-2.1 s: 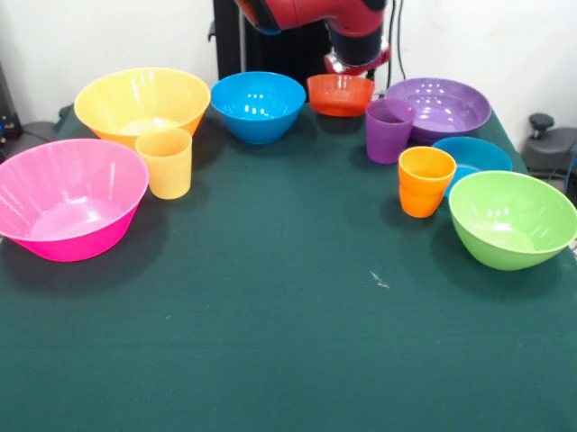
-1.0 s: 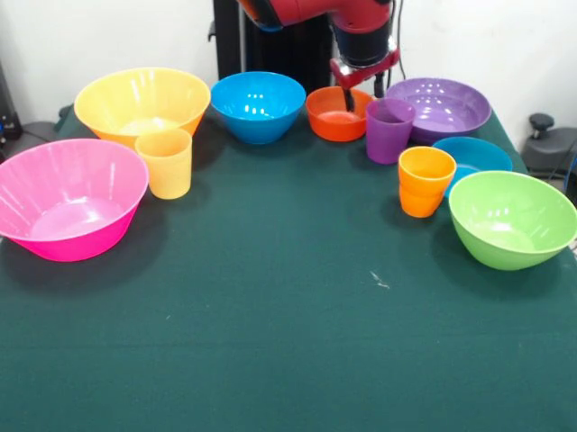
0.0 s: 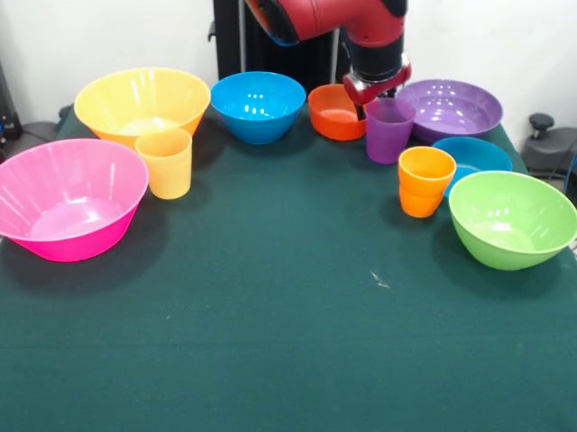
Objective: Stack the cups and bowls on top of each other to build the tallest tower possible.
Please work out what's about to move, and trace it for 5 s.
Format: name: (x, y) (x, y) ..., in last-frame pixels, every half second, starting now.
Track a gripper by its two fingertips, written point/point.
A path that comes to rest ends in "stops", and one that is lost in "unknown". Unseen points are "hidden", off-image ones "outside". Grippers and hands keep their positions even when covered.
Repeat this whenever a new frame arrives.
red-orange bowl: (342, 111) (341, 112) (337, 113) (331, 113) (332, 113) (331, 112) (331, 111) (332, 108) (333, 104) (335, 99) (335, 80)
gripper: (388, 113)/(368, 124) (387, 115)/(367, 125) (378, 117)/(357, 127) (368, 115)/(364, 117) (369, 116)/(366, 118) (370, 111)/(367, 112) (364, 100)/(364, 100) (366, 96)/(366, 96) (366, 91)/(366, 91) (368, 87)/(368, 87) (370, 72)/(370, 72)

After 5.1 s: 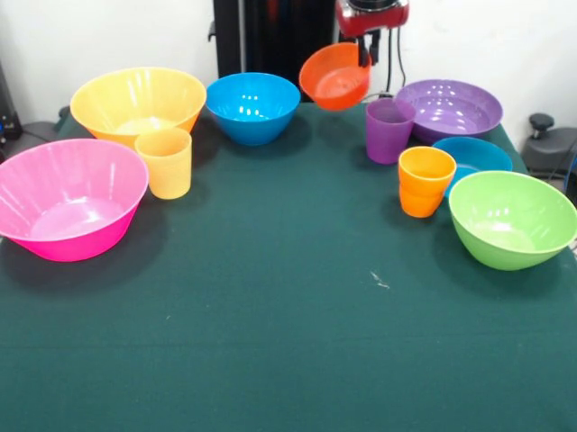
red-orange bowl: (335, 76) (336, 52) (343, 38) (351, 38) (355, 43) (357, 48) (358, 52) (359, 54) (361, 55) stops
gripper: (370, 61)/(370, 61) (372, 37)/(372, 37) (383, 26)/(383, 26) (390, 28)/(390, 28) (394, 34)/(394, 34) (396, 39)/(396, 39) (397, 43)/(397, 43) stops

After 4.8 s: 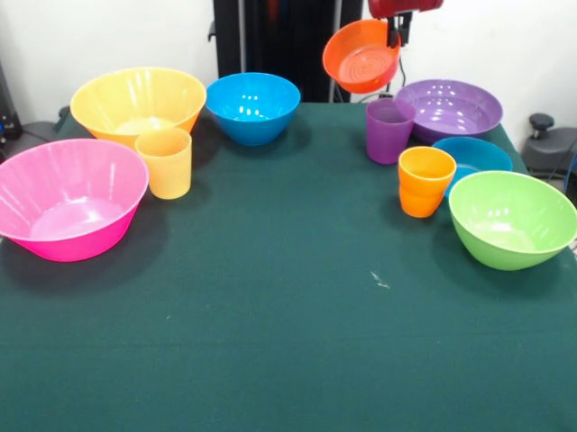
red-orange bowl: (362, 56) (363, 59) (368, 64) (370, 66) (364, 71) (352, 84) (349, 105) (354, 117) (357, 111) (339, 106) (318, 110)
gripper: (399, 46)/(399, 46) (402, 50)/(402, 50) (409, 53)/(409, 53) (411, 54)/(411, 54) (405, 56)/(405, 56) (389, 74)/(389, 74) (390, 93)/(390, 93) (396, 104)/(396, 104) (397, 93)/(397, 93) (378, 88)/(378, 88) (355, 93)/(355, 93)

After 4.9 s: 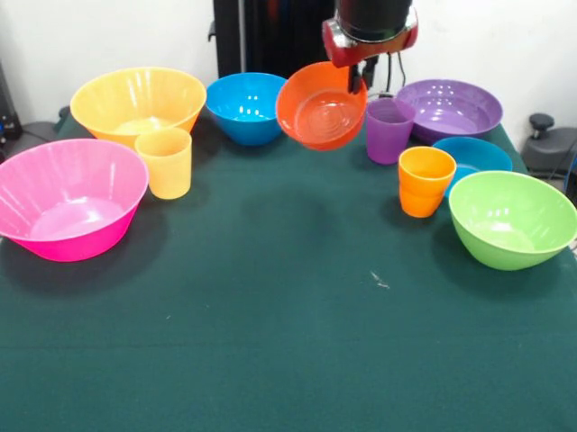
red-orange bowl: (322, 105) (300, 129) (334, 177) (375, 183) (337, 173) (303, 172) (281, 169) (285, 167) (299, 169) (301, 170) (311, 174)
gripper: (364, 90)/(364, 90) (342, 117)/(342, 117) (377, 161)/(377, 161) (420, 164)/(420, 164) (374, 159)/(374, 159) (332, 160)/(332, 160) (325, 157)/(325, 157) (331, 157)/(331, 157) (343, 158)/(343, 158) (349, 159)/(349, 159) (356, 161)/(356, 161)

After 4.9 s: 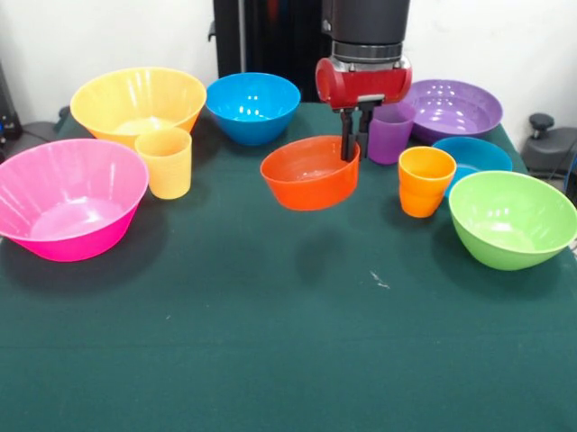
red-orange bowl: (311, 172) (311, 182) (319, 211) (324, 236) (317, 241) (299, 232) (284, 216) (296, 222) (313, 238) (329, 245) (329, 245)
gripper: (356, 160)/(356, 160) (356, 172)/(356, 172) (360, 201)/(360, 201) (374, 224)/(374, 224) (370, 229)/(370, 229) (347, 221)/(347, 221) (329, 204)/(329, 204) (344, 203)/(344, 203) (356, 203)/(329, 209) (352, 209)/(324, 216) (359, 211)/(331, 219)

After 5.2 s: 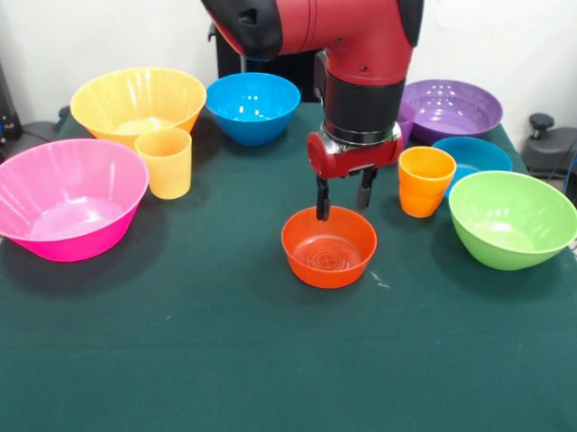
gripper: (359, 210)/(330, 218) (352, 192)/(323, 199) (351, 160)/(324, 166) (360, 147)/(334, 154) (372, 151)/(348, 159) (381, 141)/(358, 150) (395, 114)/(372, 122) (400, 110)/(376, 118) (410, 125)/(386, 133) (433, 122)/(408, 129) (446, 120)/(420, 127)

